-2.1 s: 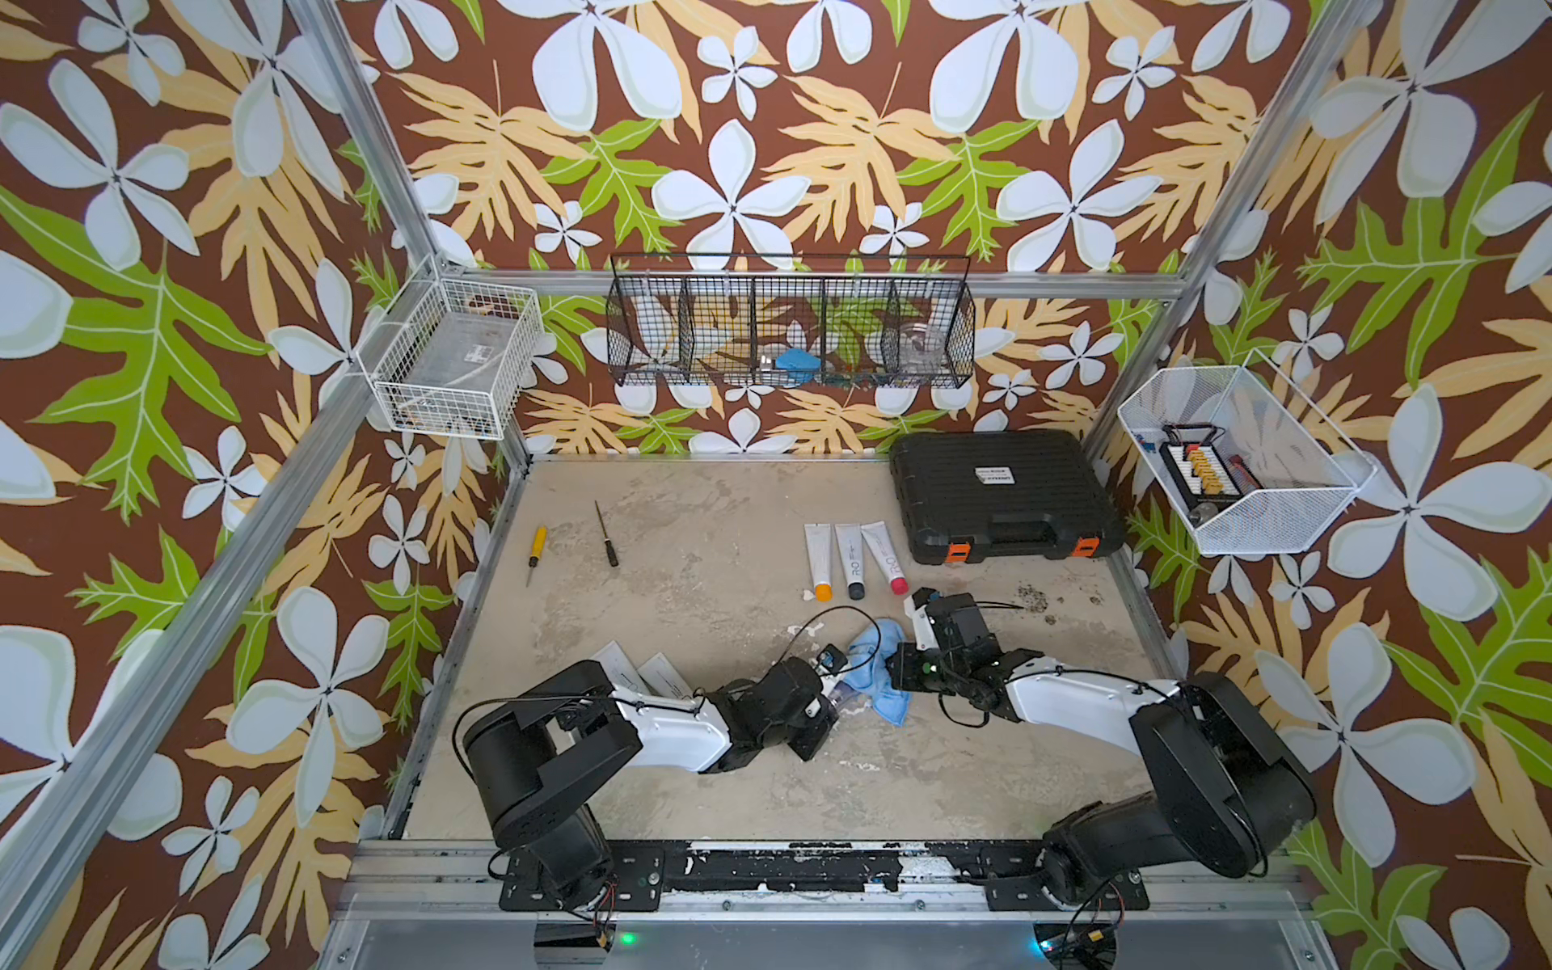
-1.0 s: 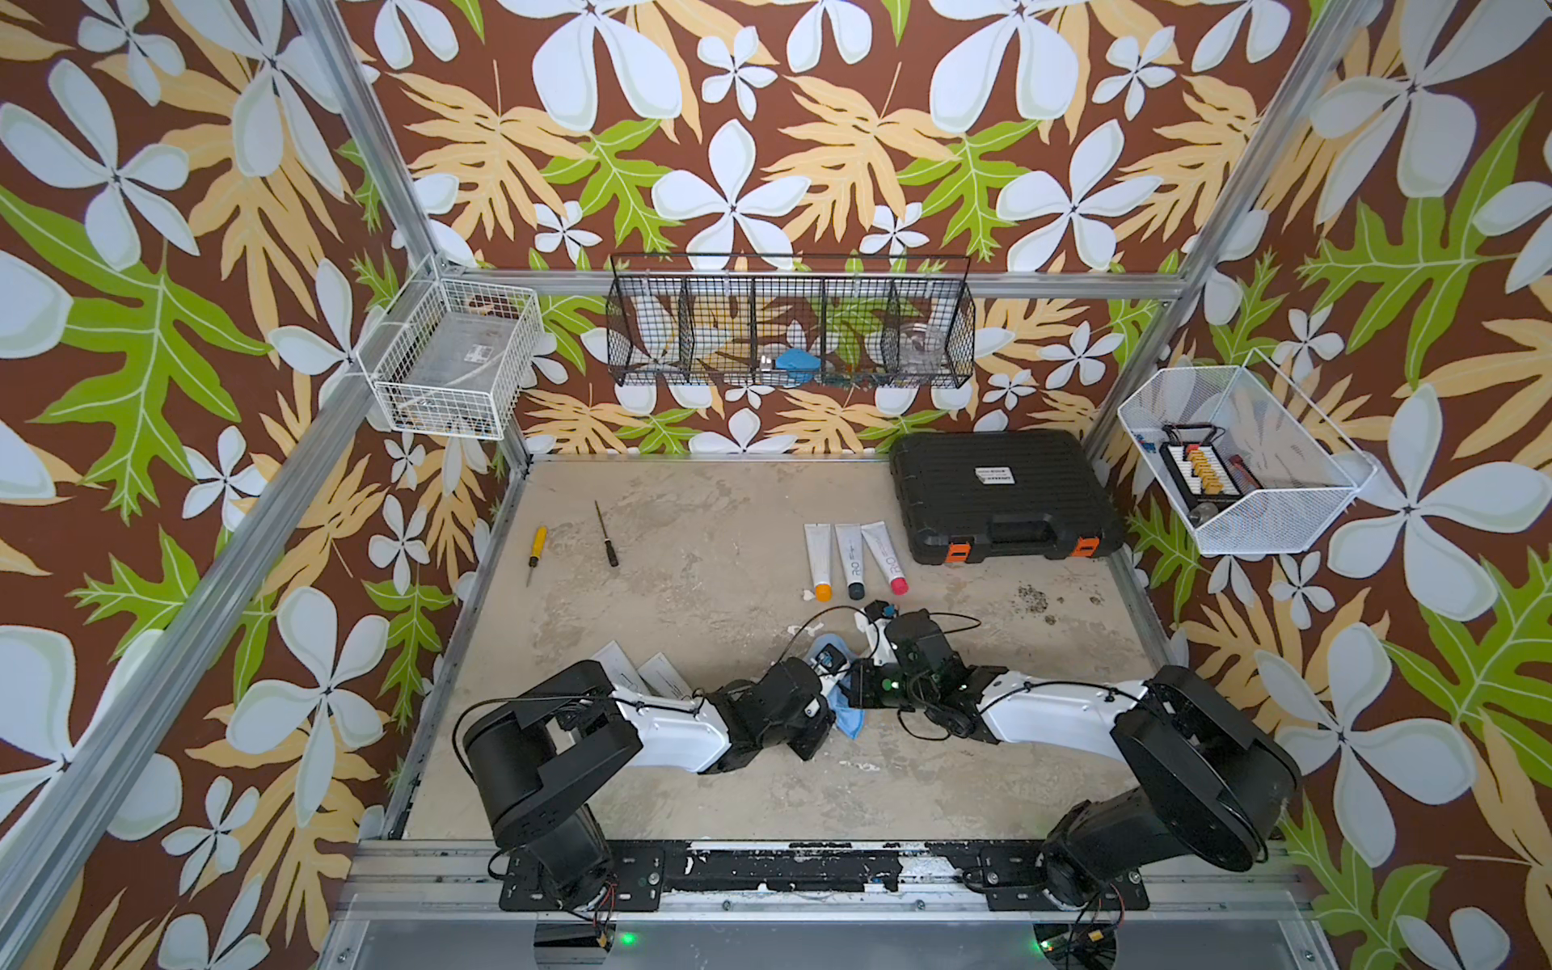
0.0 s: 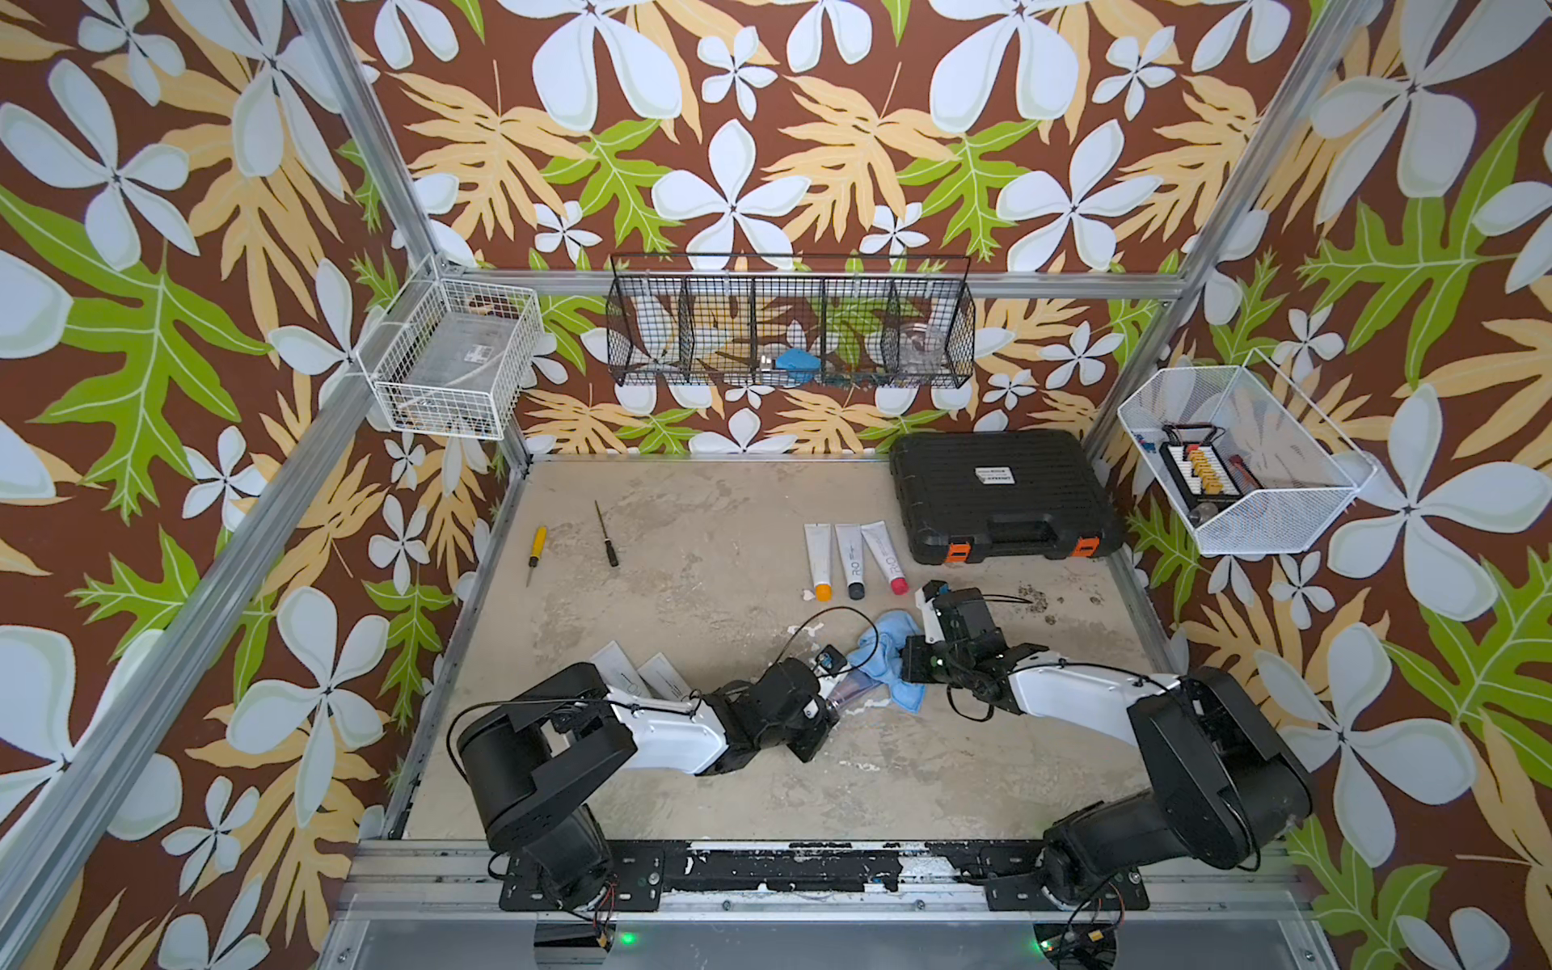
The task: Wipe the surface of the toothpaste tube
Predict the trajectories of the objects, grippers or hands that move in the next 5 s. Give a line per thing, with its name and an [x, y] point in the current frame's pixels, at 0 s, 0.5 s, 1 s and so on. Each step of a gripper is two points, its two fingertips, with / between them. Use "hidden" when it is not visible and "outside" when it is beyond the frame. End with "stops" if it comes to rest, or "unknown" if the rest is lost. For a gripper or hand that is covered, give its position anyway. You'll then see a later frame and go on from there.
blue cloth: [890, 660] [878, 662] [847, 674] [841, 686] [855, 678] [879, 668] [875, 665] [846, 669] [846, 673] [850, 672] [875, 662]
robot's right gripper: [902, 655]/[904, 656] [889, 656]/[892, 656] [842, 677]/[844, 677] [835, 687]/[837, 687] [852, 678]/[855, 678] [895, 663]/[897, 663] [887, 661]/[890, 661] [849, 668]/[851, 668] [838, 689]/[840, 689] [854, 673]/[856, 672] [888, 659]/[891, 659]

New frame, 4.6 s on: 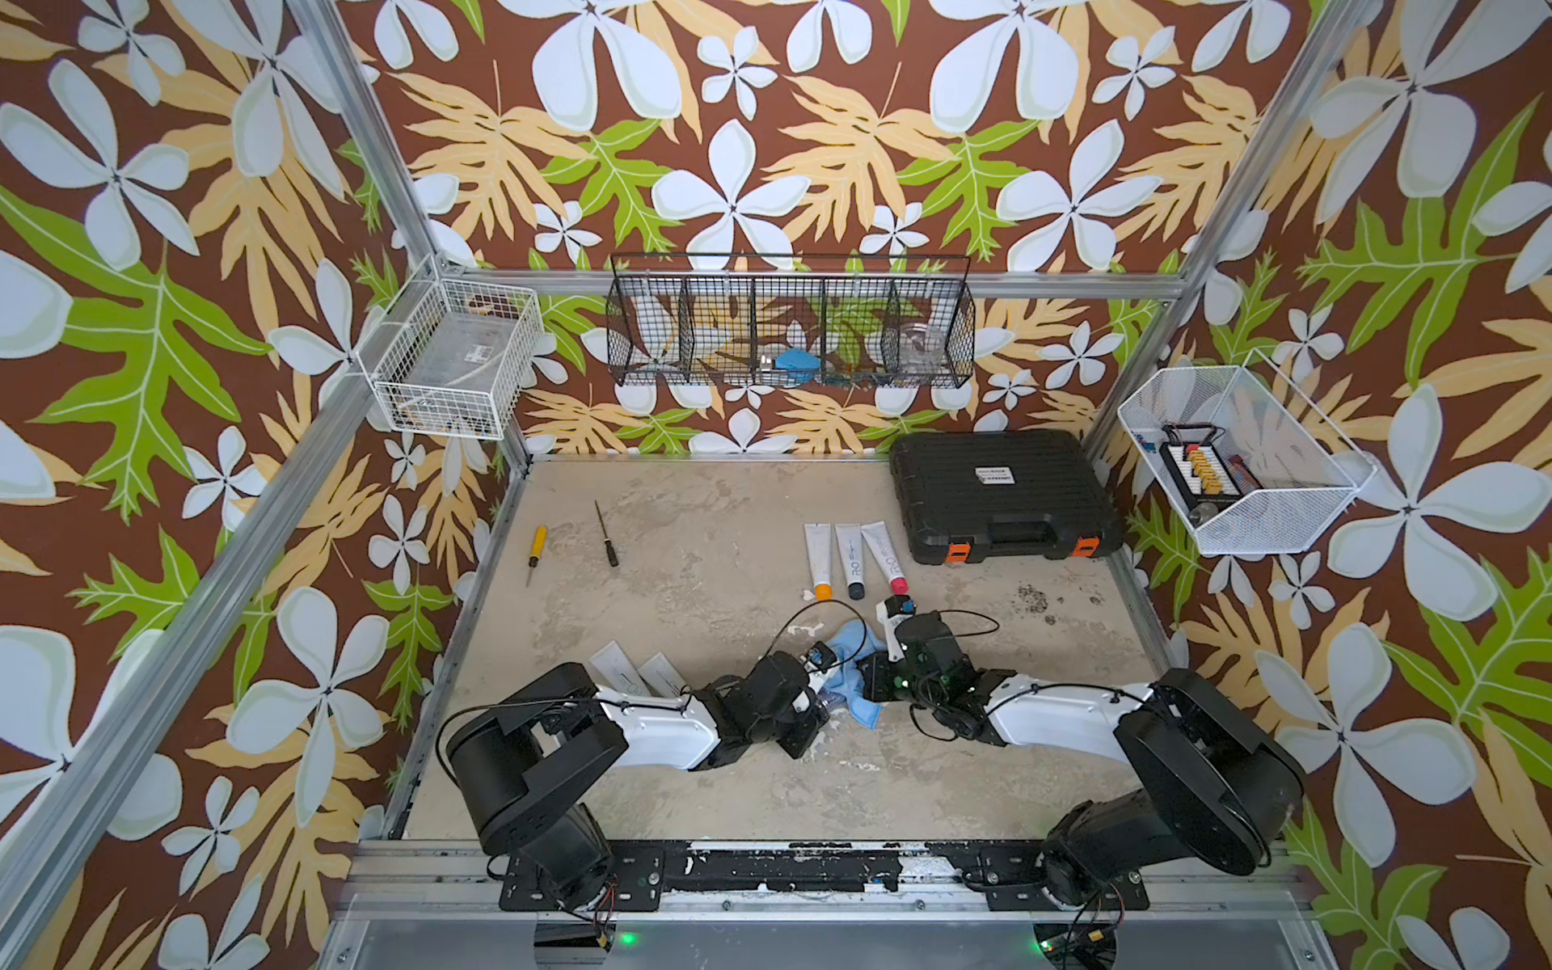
robot's right gripper: [860, 668]/[862, 668] [892, 659]/[894, 659] [862, 665]/[865, 665] [823, 685]/[825, 684] [832, 681]/[834, 681] [869, 659]/[871, 658] [882, 656]/[885, 656] [848, 676]/[851, 676] [839, 688]/[841, 688] [841, 677]/[844, 677] [889, 657]/[891, 657]

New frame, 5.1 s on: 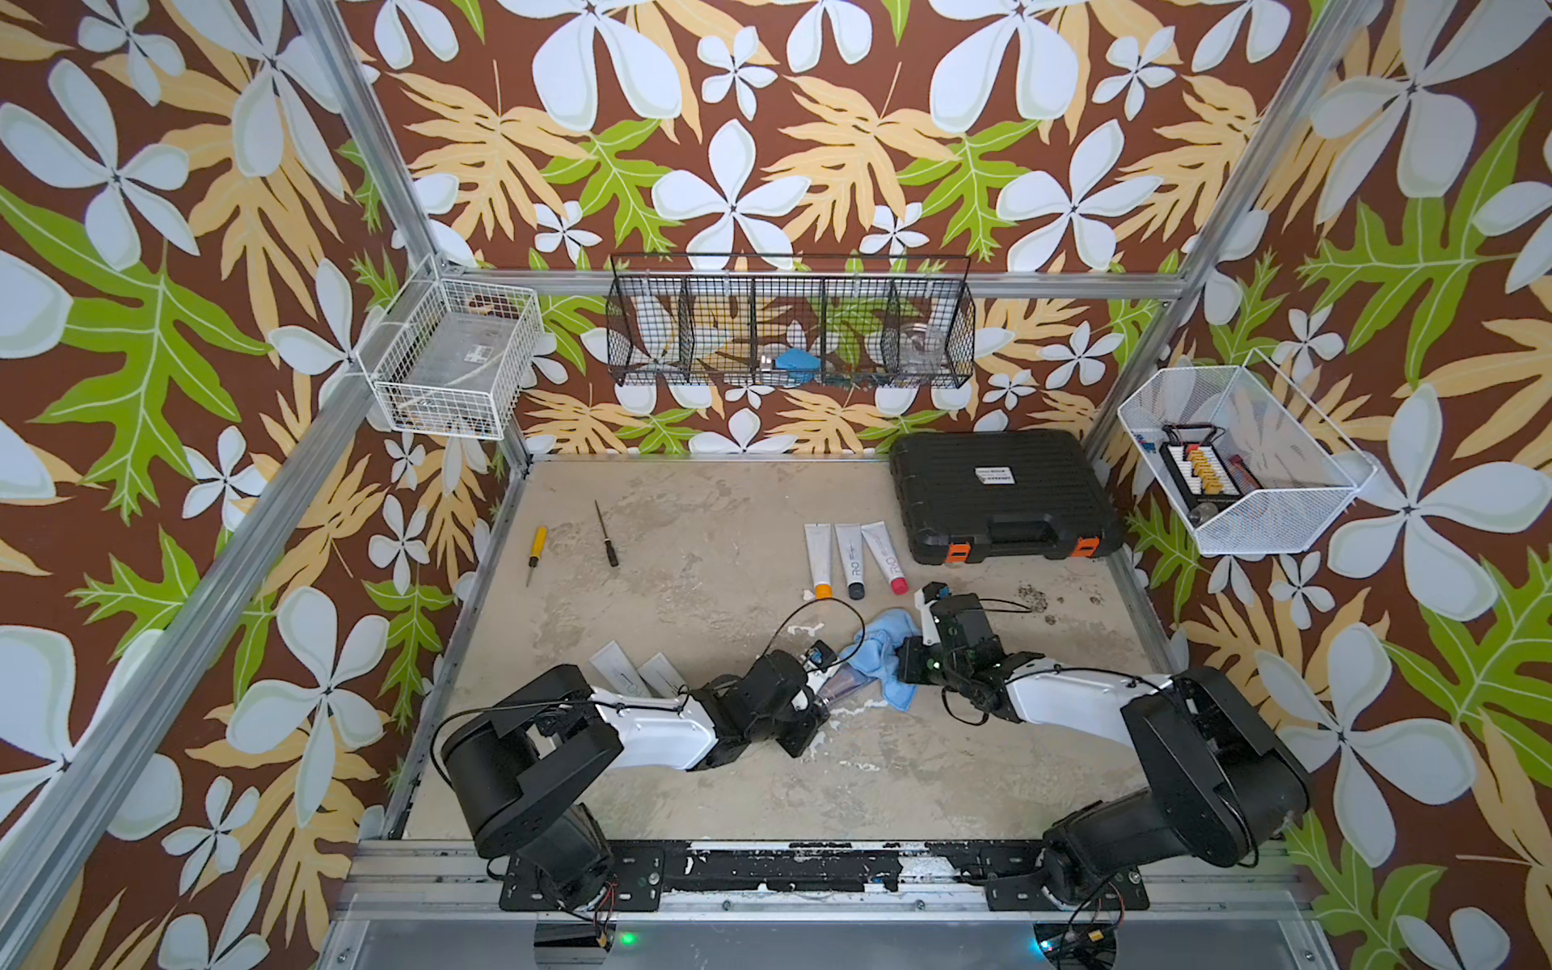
blue cloth: [883, 657] [914, 628] [919, 628] [923, 624] [927, 628] [928, 631] [924, 633] [918, 634] stops
purple toothpaste tube: [837, 686] [834, 674] [800, 640] [776, 598] hidden hidden [778, 560] stops
robot's left gripper: [812, 703]/[828, 718] [802, 696]/[818, 710] [749, 679]/[769, 685] [745, 628]/[765, 628] [772, 598]/[791, 595] [770, 595]/[801, 588] [753, 575]/[795, 564] [684, 665]/[729, 647] [679, 735]/[724, 715] stops
robot's right gripper: [898, 654]/[900, 654] [933, 620]/[936, 621] [940, 615]/[942, 615] [943, 616]/[946, 617] [948, 623]/[951, 623] [948, 627]/[951, 627] [944, 627]/[946, 628] [938, 629]/[941, 629] stops

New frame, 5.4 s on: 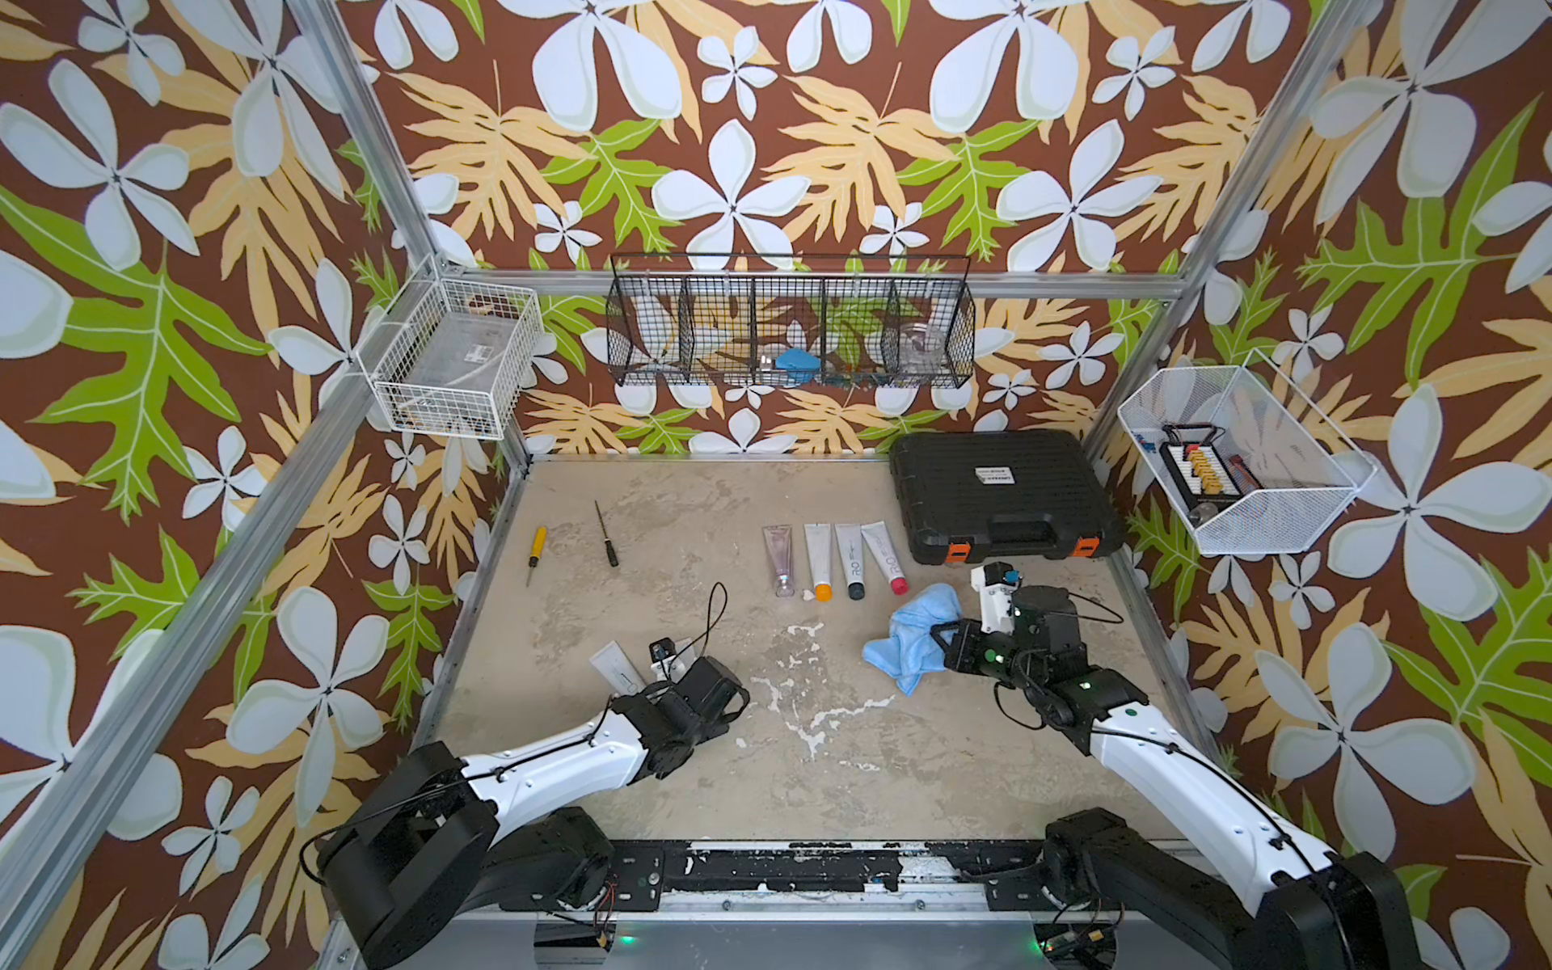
blue cloth: [912, 635] [915, 629] [917, 626] [914, 633] [910, 641] [892, 654] [874, 665] [857, 673] [840, 678] [831, 681] [846, 672]
white toothpaste tube with black cap: hidden [795, 664] [816, 669] [831, 677] [834, 685] [834, 690] [832, 693] [829, 694] hidden hidden [832, 691]
robot's left gripper: [692, 719]/[710, 712] [749, 709]/[762, 710] [797, 706]/[810, 712] [816, 699]/[833, 711] [796, 709]/[816, 723] [805, 710]/[818, 720] stops
robot's right gripper: [932, 630]/[934, 630] [932, 626]/[935, 626] [936, 617]/[938, 618] [940, 625]/[942, 626] [935, 632]/[937, 632] [919, 640]/[921, 640] [891, 650]/[893, 650] [869, 668]/[871, 668] [840, 674]/[843, 674] [820, 681]/[823, 681] [852, 665]/[855, 665]

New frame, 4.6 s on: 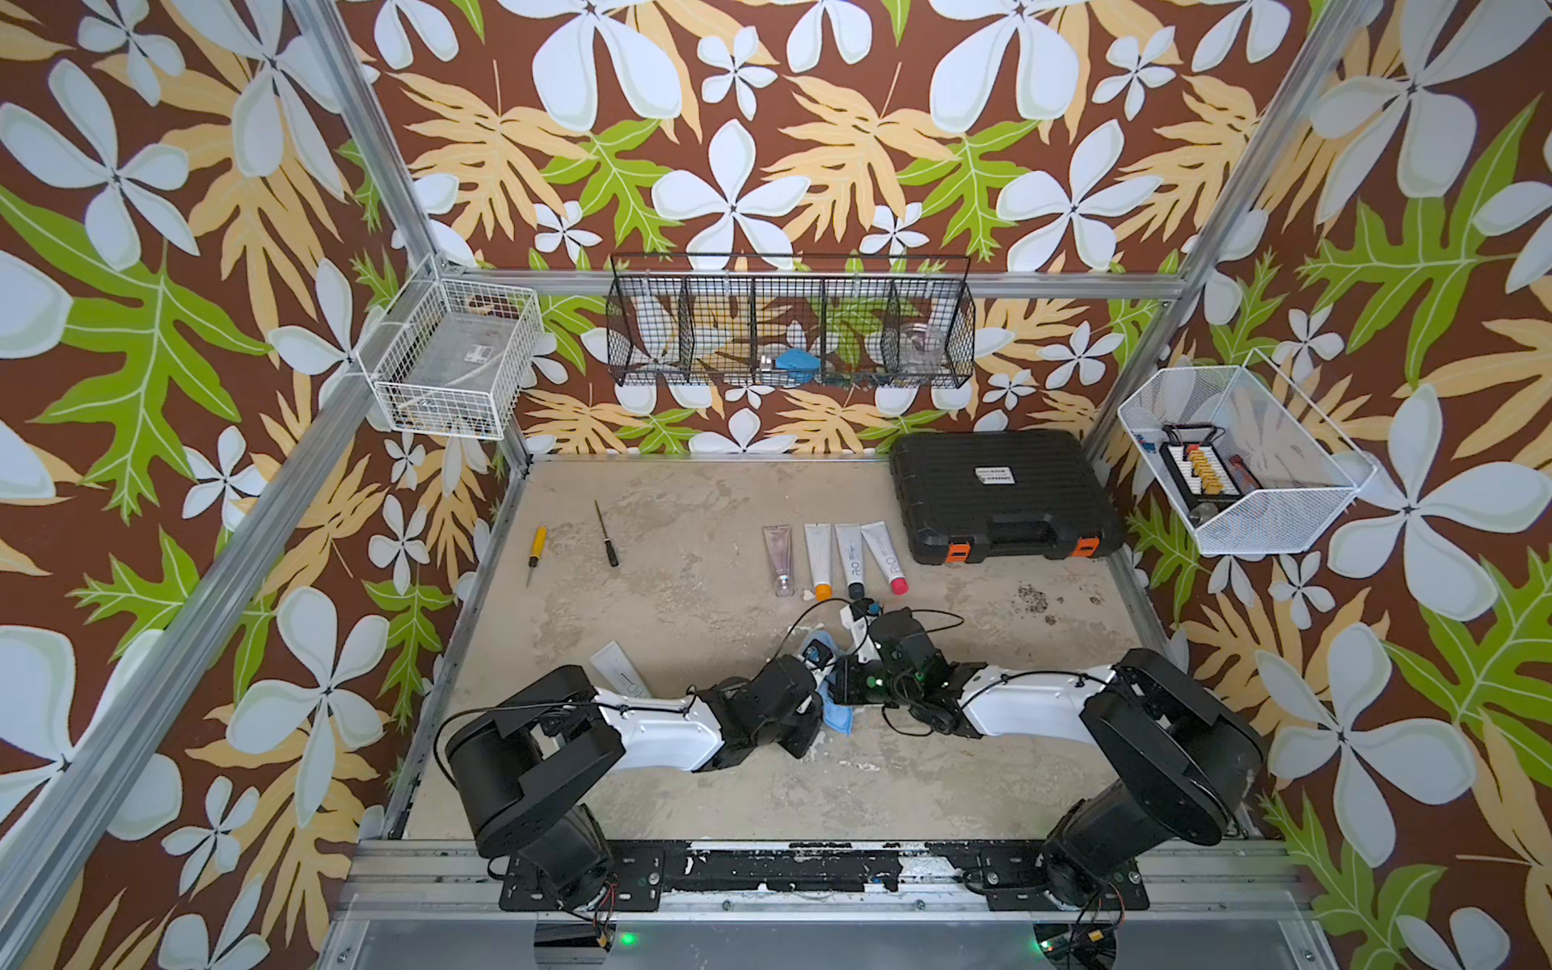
blue cloth: [829, 681] [852, 669] [870, 659] [855, 665] [848, 668] [840, 671] [846, 666] [855, 660] [846, 669] [832, 680] [846, 662]
robot's right gripper: [820, 680]/[822, 680] [866, 659]/[868, 660] [885, 653]/[888, 654] [852, 664]/[854, 664] [824, 684]/[826, 684] [833, 674]/[835, 674] [870, 649]/[872, 649] [875, 648]/[877, 648] [835, 669]/[837, 669] [824, 683]/[826, 683] [858, 652]/[860, 652]

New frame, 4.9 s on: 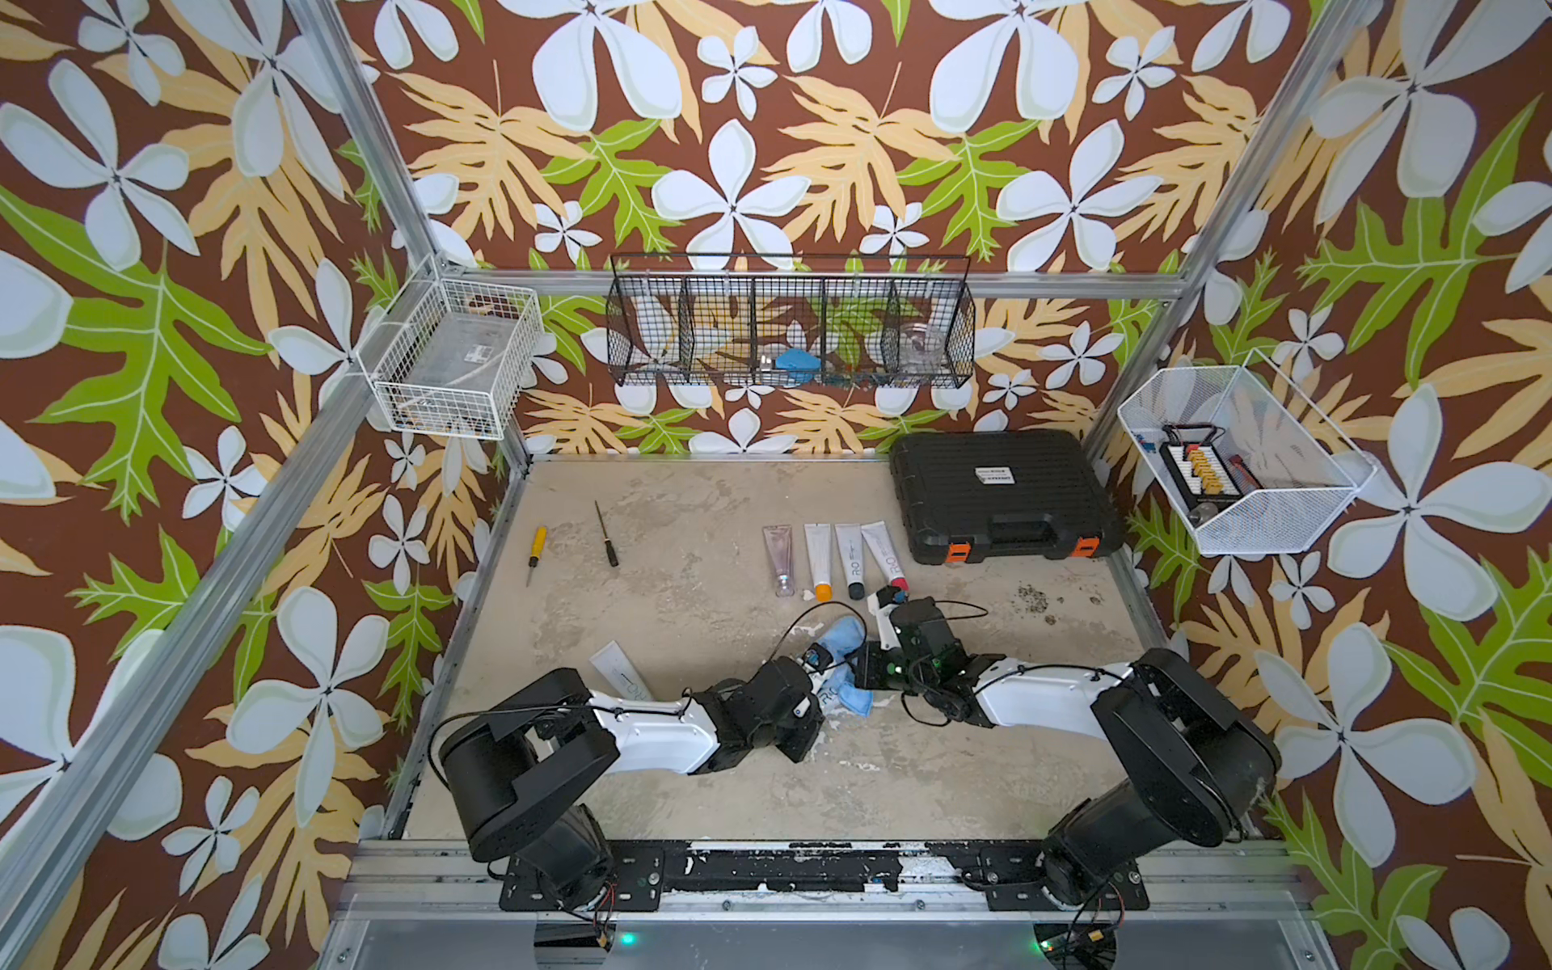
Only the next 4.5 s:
robot's right gripper: [847, 660]/[850, 660] [880, 641]/[882, 641] [860, 657]/[863, 657] [823, 684]/[826, 684] [844, 672]/[846, 672] [874, 647]/[876, 647] [869, 658]/[872, 658] [833, 685]/[835, 685] [830, 690]/[832, 690] [867, 658]/[870, 658]

